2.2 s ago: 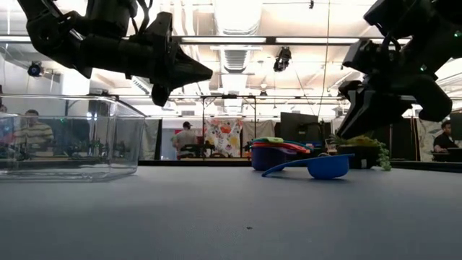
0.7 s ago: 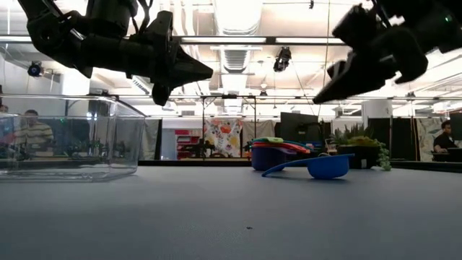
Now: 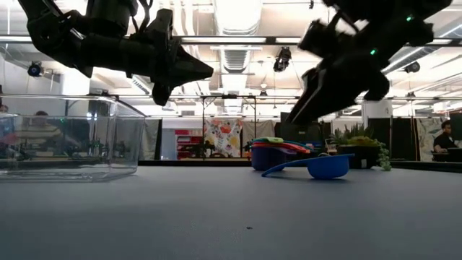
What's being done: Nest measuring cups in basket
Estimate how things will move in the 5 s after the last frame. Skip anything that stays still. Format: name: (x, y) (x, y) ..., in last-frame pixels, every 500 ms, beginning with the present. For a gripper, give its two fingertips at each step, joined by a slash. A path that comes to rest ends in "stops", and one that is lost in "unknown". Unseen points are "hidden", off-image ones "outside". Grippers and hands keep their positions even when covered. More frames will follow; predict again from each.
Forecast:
blue measuring cup: (321, 165) (322, 165) (331, 166) (360, 168) (372, 167) (368, 168) (364, 169) (362, 169) (370, 164) (368, 162) (355, 164)
robot's right gripper: (297, 122)/(291, 119) (283, 162)/(284, 156) (291, 177)/(291, 170) (344, 177)/(328, 180) (366, 180)/(340, 178) (366, 147)/(331, 151) (370, 128)/(363, 128) (388, 153)/(388, 157) (387, 157)/(387, 160) (377, 166)/(376, 166) (322, 126)/(320, 126)

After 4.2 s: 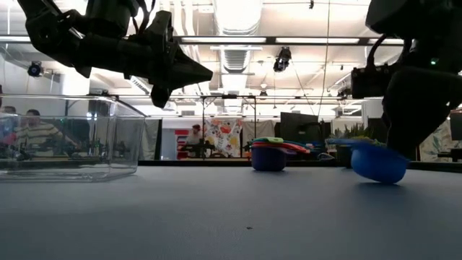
blue measuring cup: (375, 160) (362, 163) (349, 165) (341, 167) (341, 166) (339, 166) (334, 164) (328, 163) (294, 111) (283, 124) (280, 135)
robot's right gripper: (389, 166)/(388, 167) (353, 154)/(353, 154) (317, 118)/(313, 117) (348, 134)/(345, 136) (351, 143)/(352, 148) (354, 187)/(355, 179) (358, 168)/(355, 164) (352, 164)/(350, 161) (306, 110)/(311, 110) (290, 122)/(296, 124) (279, 126)/(287, 129)

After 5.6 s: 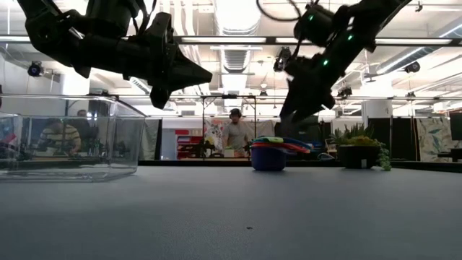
yellow measuring cup: hidden hidden hidden hidden hidden hidden (381, 132) (295, 103) (282, 127) (276, 139) (276, 139)
robot's right gripper: (282, 117)/(292, 121) (338, 95)/(332, 106) outside outside outside outside (358, 120)/(358, 120) (290, 97)/(290, 97) (275, 121)/(275, 121) (272, 112)/(272, 115) (290, 116)/(292, 121)

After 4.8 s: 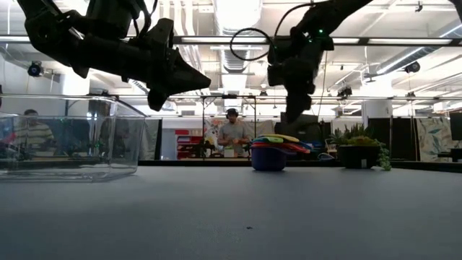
yellow measuring cup: (276, 139) (276, 139) (276, 139) (276, 139) (275, 140) (270, 139) (266, 138) stops
robot's left gripper: (210, 85)/(210, 83) (210, 97)/(211, 96) (255, 116)/(256, 115) (270, 126)/(271, 126) (288, 137)/(289, 137) (307, 137)/(308, 136) (278, 118)/(278, 117) (237, 134)/(237, 133) (248, 149)/(248, 149) (252, 146)/(252, 146) (253, 145)/(253, 145)
robot's right gripper: (289, 115)/(290, 121) (296, 122)/(298, 126) (297, 128)/(302, 135) (290, 123)/(295, 135) (287, 128)/(293, 140) (281, 124)/(286, 138) (285, 123)/(290, 137) (299, 127)/(305, 127) (306, 140)/(306, 140) (301, 146)/(301, 146) (289, 143)/(289, 143)

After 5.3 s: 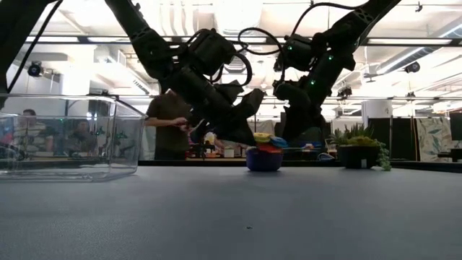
blue measuring cup: (271, 142) (268, 144) (264, 144) (264, 144) (264, 144) (264, 144) (264, 144) (269, 144) (276, 144) (278, 140) (259, 121)
yellow measuring cup: (263, 137) (263, 141) (262, 139) (262, 139) (262, 139) (262, 139) (262, 139) (267, 140) (274, 140) (276, 135) (257, 116)
purple measuring cup with colorful nested cups: (264, 157) (267, 156) (268, 156) (268, 156) (268, 156) (268, 156) (268, 156) (271, 156) (278, 156) (280, 151) (261, 133)
robot's left gripper: (255, 144)/(255, 144) (246, 147)/(246, 147) (243, 128)/(243, 128) (257, 114)/(262, 111) (255, 115)/(279, 106) (248, 137)/(273, 144) (243, 144)/(267, 154) (246, 156)/(269, 162) (256, 157)/(263, 158) (256, 152)/(263, 154) (254, 130)/(260, 132)
robot's right gripper: (285, 141)/(285, 141) (289, 138)/(289, 138) (293, 125)/(294, 127) (305, 65)/(306, 70) (324, 64)/(323, 67) (327, 68)/(327, 71) (330, 75)/(329, 78) (332, 80)/(331, 83) stops

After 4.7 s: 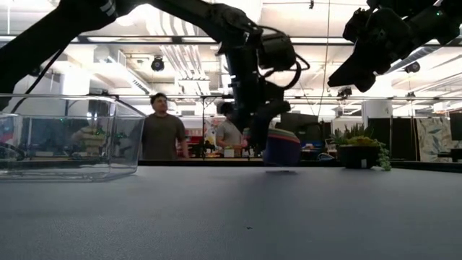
blue measuring cup: (278, 136) (247, 110) (209, 86) (153, 70) (112, 66) (92, 85) (77, 103) (73, 121) (69, 136) stops
yellow measuring cup: (276, 132) (244, 105) (206, 80) (148, 63) (108, 58) (87, 76) (73, 93) (67, 112) (62, 127) stops
purple measuring cup with colorful nested cups: (279, 148) (249, 123) (213, 99) (157, 84) (116, 80) (96, 101) (82, 120) (78, 137) (75, 150) stops
robot's left gripper: (254, 146)/(261, 148) (242, 130)/(249, 131) (185, 99)/(190, 96) (126, 89)/(128, 84) (87, 78)/(86, 73) (64, 76)/(60, 70) (51, 116)/(48, 112) (40, 136)/(36, 134) (22, 142)/(14, 137) (88, 58)/(83, 42) (118, 8)/(115, 2)
robot's right gripper: (331, 79)/(330, 82) (331, 79)/(330, 82) (328, 76)/(328, 79) (328, 76)/(327, 79) (328, 76)/(327, 79) (331, 84)/(330, 86) (329, 82)/(329, 85) (329, 81)/(328, 84) (329, 81)/(328, 84) (327, 79)/(327, 82) (330, 44)/(328, 48)

